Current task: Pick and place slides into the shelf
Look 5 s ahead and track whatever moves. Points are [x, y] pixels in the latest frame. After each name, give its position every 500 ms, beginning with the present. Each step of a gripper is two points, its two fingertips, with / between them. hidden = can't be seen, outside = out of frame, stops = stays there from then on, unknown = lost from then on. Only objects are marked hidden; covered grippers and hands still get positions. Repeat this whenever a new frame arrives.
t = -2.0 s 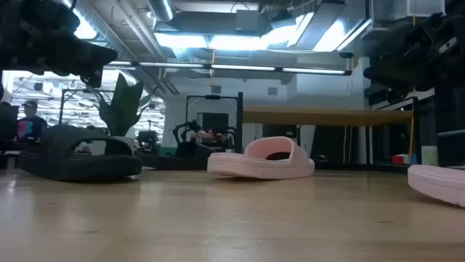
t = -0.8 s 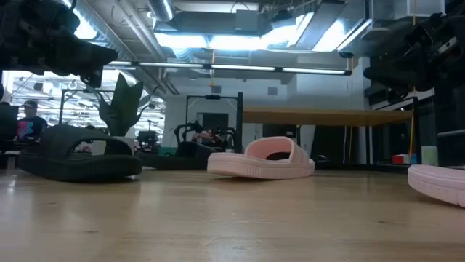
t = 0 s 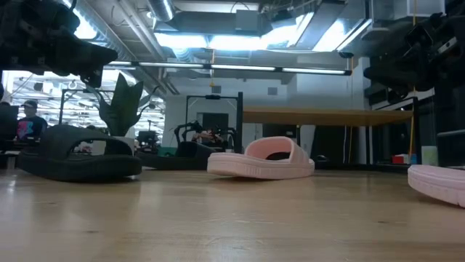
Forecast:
robot's left gripper: [116, 57]/[116, 57] [116, 57]/[116, 57] [116, 57]/[116, 57] [116, 57]/[116, 57] [116, 57]/[116, 57] [116, 57]/[116, 57] [116, 57]/[116, 57] [116, 57]/[116, 57] [116, 54]/[116, 54] [109, 49]/[109, 49] [117, 56]/[117, 56]
robot's right gripper: [365, 73]/[364, 74] [365, 73]/[364, 74] [365, 73]/[364, 74] [365, 73]/[364, 74] [365, 72]/[364, 74] [365, 72]/[364, 74] [365, 73]/[364, 74] [365, 73]/[364, 74] [365, 72]/[364, 73] [369, 53]/[368, 54] [380, 24]/[380, 24]

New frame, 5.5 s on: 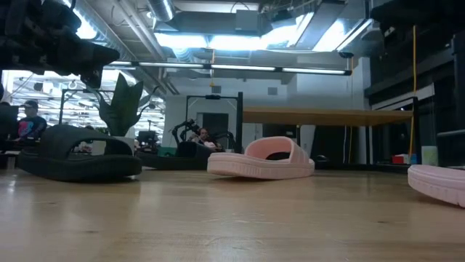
robot's left gripper: [118, 57]/[118, 57] [116, 21]/[116, 21] outside [146, 2]/[146, 2] [151, 10]/[151, 10] [151, 10]/[151, 10] [151, 10]/[151, 10] [151, 10]/[151, 10] [151, 11]/[151, 11] [149, 15]/[149, 15] [149, 17]/[149, 17]
robot's right gripper: [373, 12]/[372, 12] outside outside [420, 11]/[420, 11] outside outside outside outside outside outside outside

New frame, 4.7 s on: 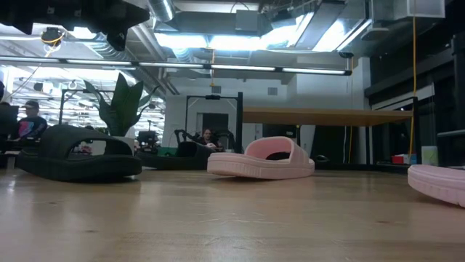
pink slide sandal: [440, 184] [440, 184] [440, 184] [440, 184] [434, 176] [421, 134] [403, 71] [376, 33] [371, 39] [374, 49] [376, 60]
robot's right gripper: outside outside outside outside outside outside [414, 49]/[414, 49] [365, 26]/[365, 26] [367, 28]/[367, 27] [372, 36]/[372, 36] [370, 49]/[370, 49]

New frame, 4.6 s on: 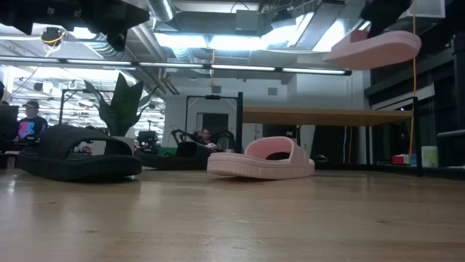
pink slide sandal: [373, 51] [376, 62] [378, 68] [379, 77] [377, 83] [373, 85] [376, 97] stops
robot's right gripper: [371, 38]/[371, 38] [372, 52]/[372, 52] [377, 55]/[377, 55] [381, 68]/[381, 68] [372, 70]/[372, 70] [369, 73]/[369, 73] [371, 82]/[371, 82] [369, 83]/[369, 83] [373, 86]/[373, 86] stops

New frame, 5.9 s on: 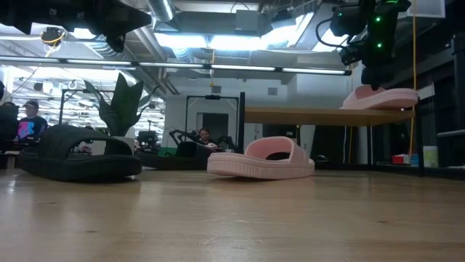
robot's left gripper: [151, 21]/[151, 21] [151, 21]/[151, 21] [151, 21]/[151, 21] [151, 21]/[151, 21] [151, 20]/[151, 20] [151, 20]/[151, 20] [151, 20]/[151, 20] [151, 20]/[151, 20] [151, 20]/[151, 20] [159, 35]/[159, 35] [168, 45]/[168, 45]
robot's right gripper: [374, 89]/[374, 88] [374, 89]/[374, 87] [374, 89]/[374, 87] [373, 91]/[374, 88] [373, 92]/[374, 87] [376, 91]/[377, 86] [377, 74]/[380, 72] [376, 37]/[377, 38] [344, 30]/[344, 31] [329, 41]/[329, 41] [329, 39]/[329, 40]

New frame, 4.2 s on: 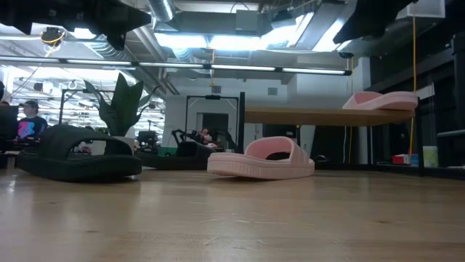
robot's left gripper: [150, 20]/[150, 20] [167, 42]/[167, 42] [168, 44]/[168, 44] [165, 40]/[165, 40] [145, 29]/[145, 29] [139, 25]/[139, 25] [143, 30]/[143, 30] stops
robot's right gripper: [334, 41]/[334, 41] [329, 40]/[329, 40] [326, 39]/[326, 39] [297, 40]/[297, 40] [269, 63]/[269, 63] [260, 94]/[262, 94] [261, 119]/[265, 117] [266, 124]/[270, 120] [266, 126]/[270, 122] [265, 130]/[271, 124] [267, 139]/[273, 131]

